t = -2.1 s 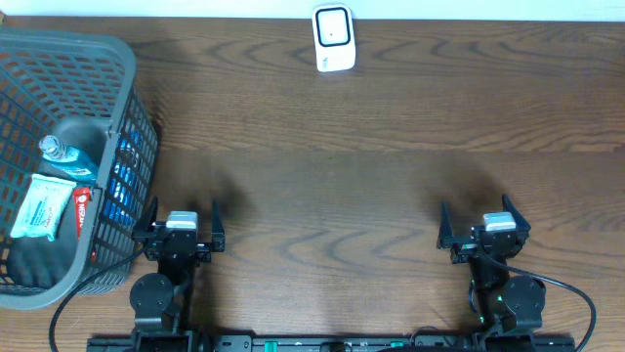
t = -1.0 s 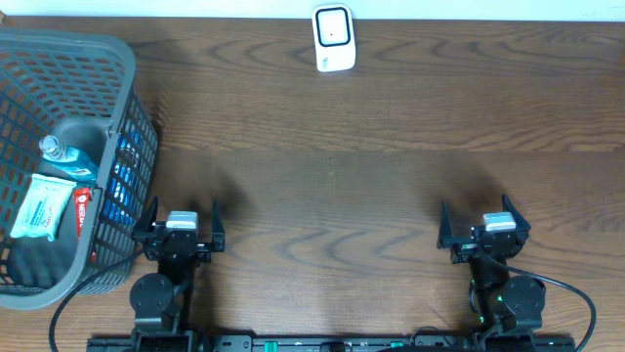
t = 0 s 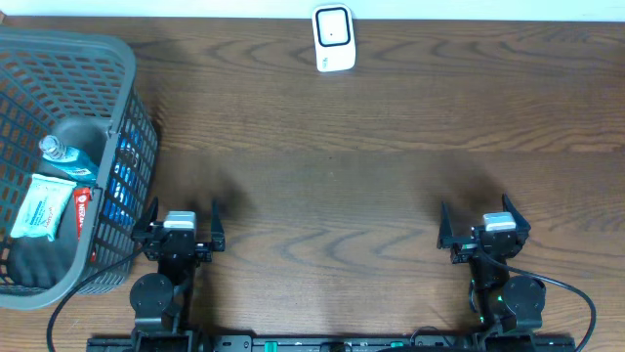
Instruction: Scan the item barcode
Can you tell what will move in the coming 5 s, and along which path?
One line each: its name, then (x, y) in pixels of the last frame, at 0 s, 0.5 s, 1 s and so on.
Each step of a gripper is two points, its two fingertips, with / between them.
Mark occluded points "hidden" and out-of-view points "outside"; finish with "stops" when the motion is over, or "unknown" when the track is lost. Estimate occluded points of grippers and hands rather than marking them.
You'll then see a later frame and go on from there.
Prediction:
teal mouthwash bottle: (70, 161) (70, 161) (70, 161) (70, 161) (70, 161) (70, 161) (70, 161) (70, 162) (70, 163) (68, 161) (58, 152)
robot's left gripper: (158, 199)/(212, 201) (160, 201)/(211, 199) (159, 202)/(211, 200) (135, 190)/(195, 187) (173, 174)/(228, 181) (40, 107)/(92, 57) (18, 151)/(44, 93) (27, 179)/(41, 126) (44, 180)/(62, 134) (60, 173)/(68, 155) (57, 170)/(64, 154)

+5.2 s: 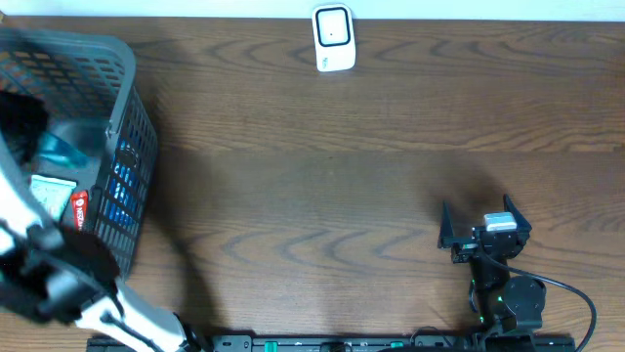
teal mouthwash bottle: (54, 148) (96, 107) (192, 93) (296, 136) (318, 160) stops
robot's left gripper: (32, 152)/(38, 134) (3, 120)/(9, 95) (192, 85)/(211, 72) (300, 129)/(318, 135) (312, 142)/(327, 154) (308, 133)/(334, 159) (300, 121)/(333, 154) (92, 93)/(168, 85) outside/(38, 109) (63, 166)/(110, 139) (100, 197)/(141, 174)

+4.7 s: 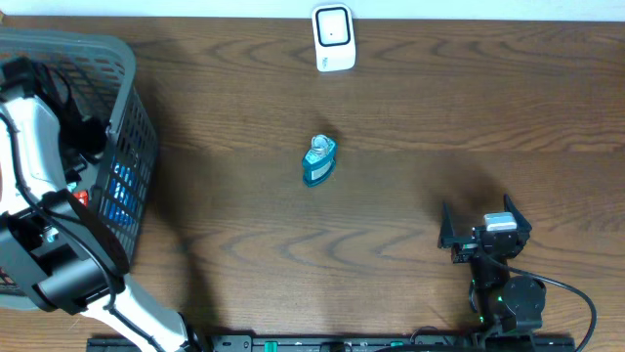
blue Oreo packet: (122, 181) (125, 187) (122, 187) (77, 135) (155, 104) (359, 135) (387, 170) (387, 183) stops
robot's left gripper: (83, 178)/(127, 153) (104, 200)/(144, 177) (119, 193)/(122, 191) (35, 132)/(38, 130) (178, 107)/(181, 107) (360, 141)/(363, 142) (379, 179)/(385, 181) (373, 178)/(408, 187) (373, 126)/(422, 152) (70, 95)/(150, 79) (12, 181)/(65, 141)

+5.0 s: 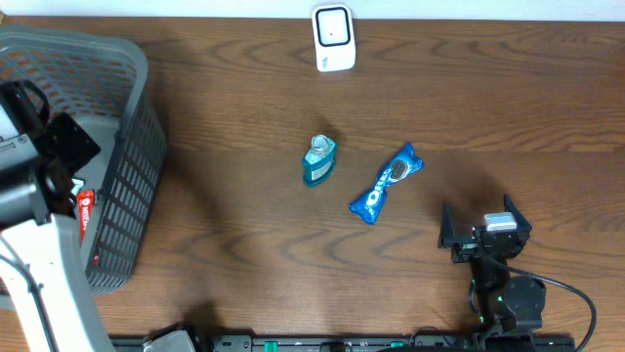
red Nescafe stick sachet: (89, 228) (89, 228) hidden (91, 229) (87, 211) (77, 175) (145, 165) (238, 181) (252, 191) stops
robot's left gripper: (12, 181)/(65, 141) (52, 233)/(92, 194) (79, 244)/(115, 209) (84, 234)/(113, 206) (105, 228)/(106, 227) (40, 169)/(42, 167) (166, 148)/(168, 147) (254, 175)/(255, 175) (251, 188)/(253, 188) (223, 185)/(263, 179) (155, 91)/(213, 78)

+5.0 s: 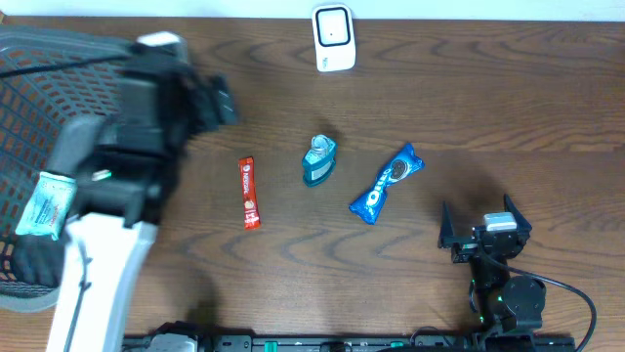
mint-white wipes packet: (49, 206) (49, 206) (49, 206) (49, 205) (50, 204) (51, 203) (53, 203) (58, 210) (60, 212) (60, 212) (63, 205)
robot's left gripper: (155, 91)/(213, 78) (12, 175)/(44, 121) (36, 246)/(47, 194) (50, 256)/(61, 206) (39, 251)/(51, 203) (44, 246)/(53, 206) (48, 218)/(48, 216) (1, 191)/(1, 189) (42, 233)/(51, 193) (52, 253)/(61, 210) (50, 222)/(51, 220)

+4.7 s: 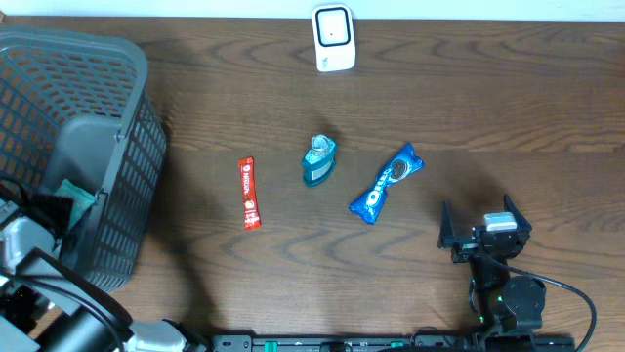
mint-white wipes packet: (60, 212) (65, 201) (59, 185) (51, 167) (53, 158) (40, 124) (138, 87) (306, 107) (368, 143) (389, 178) (410, 213)
robot's left gripper: (50, 246)/(58, 210) (55, 218)/(55, 215) (40, 194)/(40, 191) (34, 183)/(35, 180) (44, 178)/(45, 175) (20, 146)/(21, 144) (108, 69)/(110, 69) (300, 100)/(302, 100) (371, 140)/(374, 139) (387, 173)/(389, 173) (395, 202)/(406, 203)

